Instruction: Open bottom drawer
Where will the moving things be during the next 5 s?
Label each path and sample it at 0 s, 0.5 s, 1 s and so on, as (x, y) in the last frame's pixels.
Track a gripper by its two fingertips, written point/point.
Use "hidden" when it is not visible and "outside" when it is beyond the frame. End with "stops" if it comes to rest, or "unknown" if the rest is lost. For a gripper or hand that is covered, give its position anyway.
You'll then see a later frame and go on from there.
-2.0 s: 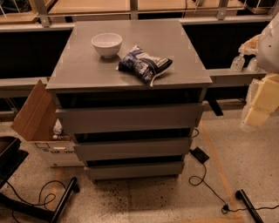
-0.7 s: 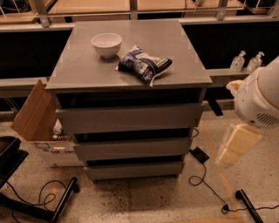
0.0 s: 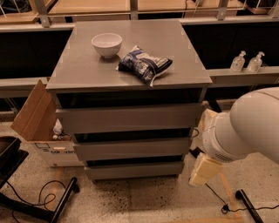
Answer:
robot gripper: (206, 111)/(194, 183) (200, 121)/(188, 190) (193, 132)/(182, 196) (184, 143)/(177, 201) (176, 153)/(171, 206) (175, 153)/(170, 206) (166, 153)/(162, 205) (153, 156)/(148, 203) (146, 162)/(143, 205) (143, 170)/(142, 209) (143, 170)/(143, 207)

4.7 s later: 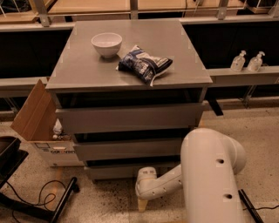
robot gripper: (142, 172)/(142, 211) (144, 168)/(144, 205) (146, 164)/(146, 200) (149, 161)/(149, 196) (147, 161)/(148, 194) (145, 160)/(145, 191) (143, 162)/(143, 186) (143, 167)/(143, 177) stops

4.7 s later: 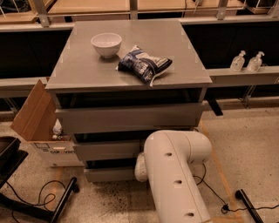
gray bottom drawer: (134, 171) (134, 171) (134, 172) (134, 172) (134, 172) (134, 172) (134, 172) (135, 173) (135, 174) (135, 177) (135, 179)
robot gripper: (143, 168)/(143, 177) (143, 169)/(143, 178) (143, 169)/(143, 178) (143, 169)/(143, 178) (143, 169)/(143, 178) (143, 169)/(143, 179) (142, 166)/(142, 187) (142, 170)/(142, 181) (143, 173)/(143, 180) (143, 178)/(143, 185) (144, 183)/(144, 190)

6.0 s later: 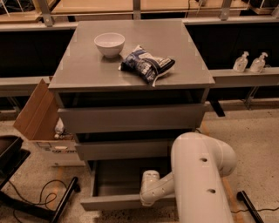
robot gripper: (147, 194)/(147, 202) (147, 197)/(147, 205) (147, 199)/(147, 207) (147, 200)/(147, 208) (147, 200)/(147, 209) (147, 200)/(147, 209) (147, 193)/(148, 221) (149, 188)/(149, 221) (152, 187)/(152, 213) (157, 189)/(157, 201) (165, 189)/(165, 197)

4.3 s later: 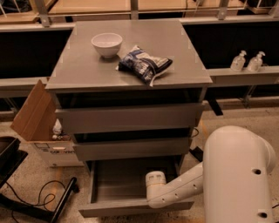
gray bottom drawer: (136, 188) (136, 188) (136, 188) (136, 188) (136, 188) (136, 189) (136, 191) (137, 193) stops
robot gripper: (155, 189)/(155, 203) (162, 189)/(162, 199) (170, 189)/(170, 195) (168, 182)/(168, 187) (167, 181)/(167, 186) (168, 184)/(168, 189) (171, 193)/(171, 198) (173, 200)/(173, 205) (169, 204)/(169, 209) (165, 206)/(165, 211) (160, 208)/(160, 213)

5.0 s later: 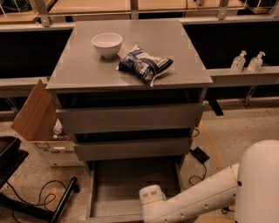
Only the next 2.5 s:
robot gripper: (160, 208)/(160, 213) (167, 206)/(167, 212) (174, 205)/(174, 210) (180, 199)/(180, 204) (202, 177)/(202, 182) (219, 161)/(219, 167)

